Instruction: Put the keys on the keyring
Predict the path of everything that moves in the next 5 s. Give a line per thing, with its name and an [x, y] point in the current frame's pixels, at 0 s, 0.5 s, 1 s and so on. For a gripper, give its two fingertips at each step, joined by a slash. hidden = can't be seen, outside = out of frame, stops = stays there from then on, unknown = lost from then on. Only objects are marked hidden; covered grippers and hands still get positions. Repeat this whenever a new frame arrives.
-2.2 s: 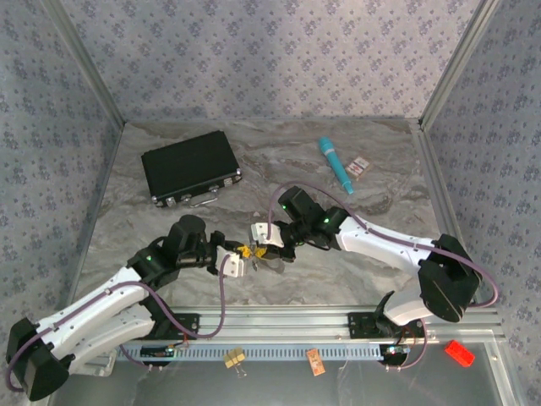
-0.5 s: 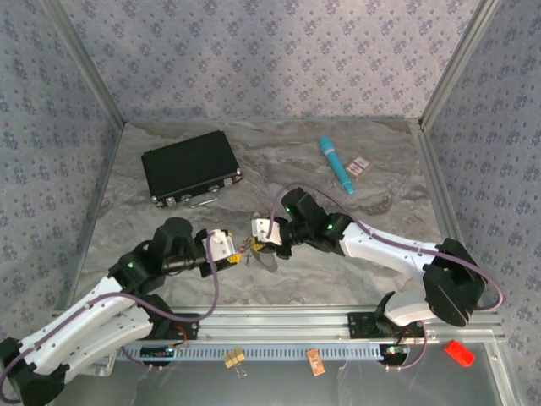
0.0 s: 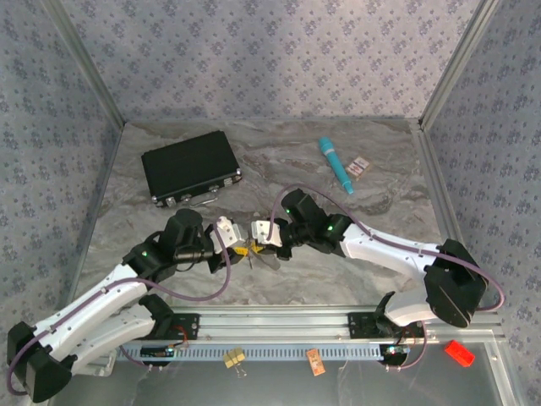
metal keyring plate: [265, 255] [264, 255] [263, 255] [259, 248] [250, 230] stops
key with red tag: [250, 259] [249, 259] [247, 258] [244, 254] [242, 237] stops
robot's left gripper: [244, 242]/[247, 250] [247, 245]/[248, 249] [248, 246]/[248, 247] [246, 238]/[246, 238] [242, 223]/[242, 223] stops
robot's right gripper: [253, 248]/[253, 247] [252, 247]/[252, 246] [251, 246]/[251, 246] [267, 234]/[268, 224] [247, 259]/[250, 249] [244, 244]/[251, 233] [243, 240]/[249, 233] [251, 246]/[256, 240] [245, 245]/[251, 238] [241, 237]/[247, 232] [248, 232]/[248, 232]

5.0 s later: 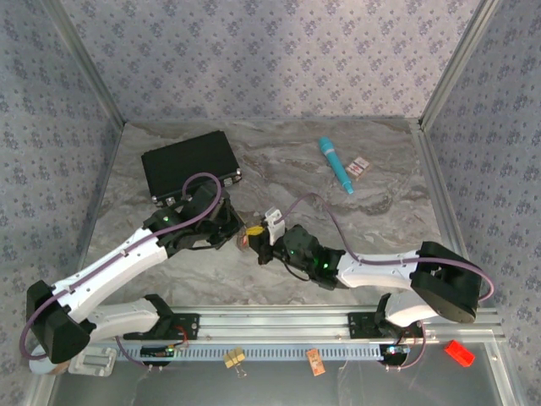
metal keyring plate: [250, 231] [250, 232] [250, 232] [247, 235] [246, 234] [245, 233] [245, 233] [244, 235] [243, 237] [243, 239] [245, 242]
robot's left gripper: [241, 225]/[241, 225] [241, 227]/[241, 227] [241, 229]/[241, 229] [242, 230]/[242, 230] [241, 230]/[241, 230] [237, 231]/[239, 227] [203, 206]/[222, 203] [224, 215]/[230, 227] [238, 225]/[240, 233] [240, 228]/[240, 229] [242, 231]/[242, 231]
robot's right gripper: [248, 232]/[248, 232] [250, 232]/[251, 231] [255, 245]/[258, 239] [246, 239]/[250, 232] [244, 233]/[246, 229] [244, 230]/[244, 230] [247, 228]/[247, 227] [247, 229]/[248, 229] [247, 231]/[247, 231] [245, 231]/[245, 230] [255, 230]/[258, 221]

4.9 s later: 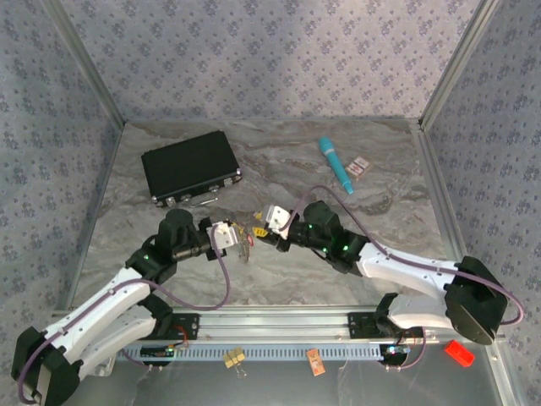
metal keyring plate: [243, 241] [248, 244] [250, 244] [254, 248] [253, 247] [253, 246] [255, 247] [258, 250] stops
key with red tag: [249, 239] [255, 238] [256, 237] [258, 236] [258, 237] [257, 239] [259, 239] [262, 243] stops
robot's left gripper: [241, 230]/[241, 230] [243, 231]/[243, 231] [246, 231]/[246, 231] [248, 232]/[248, 232] [248, 231]/[248, 231] [248, 231]/[248, 231] [249, 229]/[249, 229] [253, 235]/[253, 235] [257, 238]/[257, 238] [257, 239]/[257, 239] [255, 232]/[256, 236]
robot's right gripper: [253, 229]/[257, 219] [260, 233]/[265, 223] [256, 229]/[264, 224] [255, 234]/[258, 232] [256, 233]/[257, 232] [254, 233]/[255, 233] [257, 235]/[262, 232] [265, 244]/[267, 236] [263, 243]/[264, 236] [260, 240]/[261, 236] [258, 237]/[258, 236]

